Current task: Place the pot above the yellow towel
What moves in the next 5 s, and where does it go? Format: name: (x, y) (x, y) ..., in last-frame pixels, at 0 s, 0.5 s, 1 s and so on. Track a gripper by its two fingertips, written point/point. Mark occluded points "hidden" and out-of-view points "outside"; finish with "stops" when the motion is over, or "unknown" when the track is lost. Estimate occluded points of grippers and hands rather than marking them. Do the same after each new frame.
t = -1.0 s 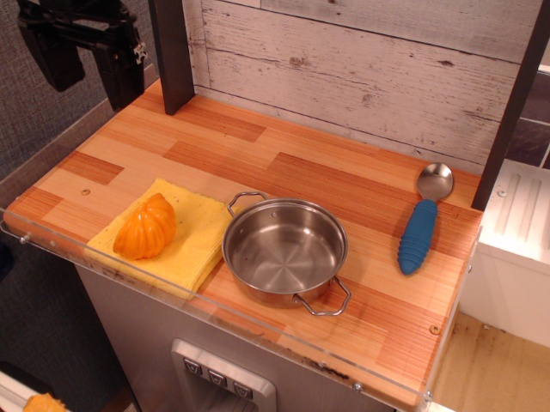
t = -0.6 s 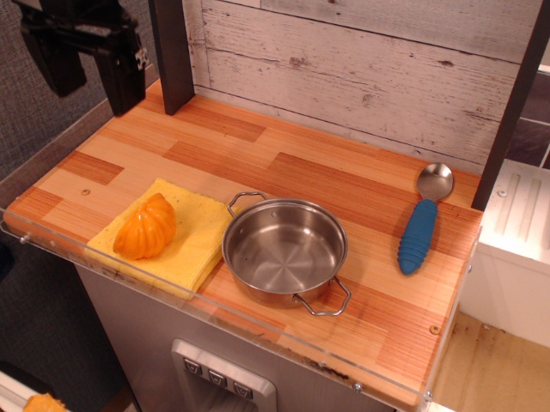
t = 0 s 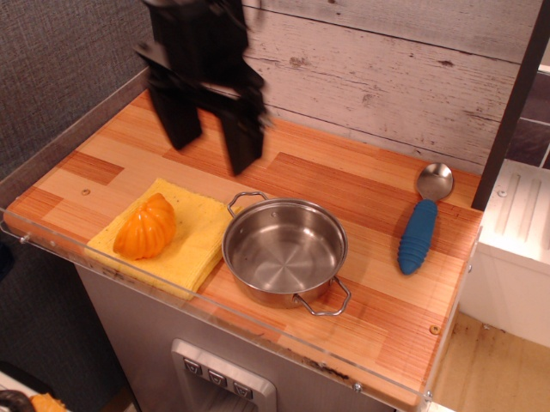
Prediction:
small steel pot: (286, 253) (286, 253) (286, 253) (286, 251) (283, 243) (292, 178) (221, 87) (212, 109) (204, 131) (203, 134) (203, 137)
black robot gripper: (187, 142)/(246, 167) (266, 220)/(327, 251) (306, 256)/(363, 291) (317, 270)/(353, 297) (319, 271)/(333, 282) (330, 185)/(346, 194) (259, 84)/(270, 88) (247, 107)/(259, 111) (236, 130)/(247, 135) (227, 123)/(259, 129) (218, 115)/(271, 123)

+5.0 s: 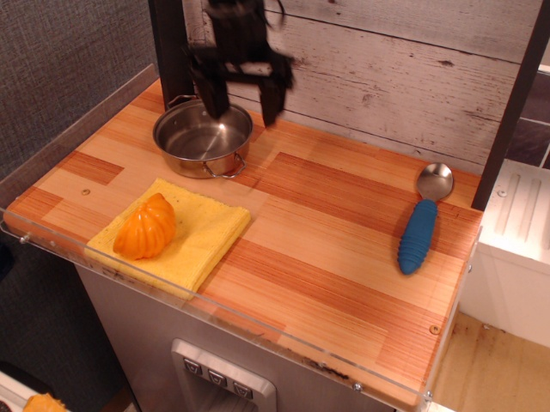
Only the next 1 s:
black robot gripper: (218, 115)/(271, 123) (154, 67)/(210, 80) (144, 95)/(198, 117)

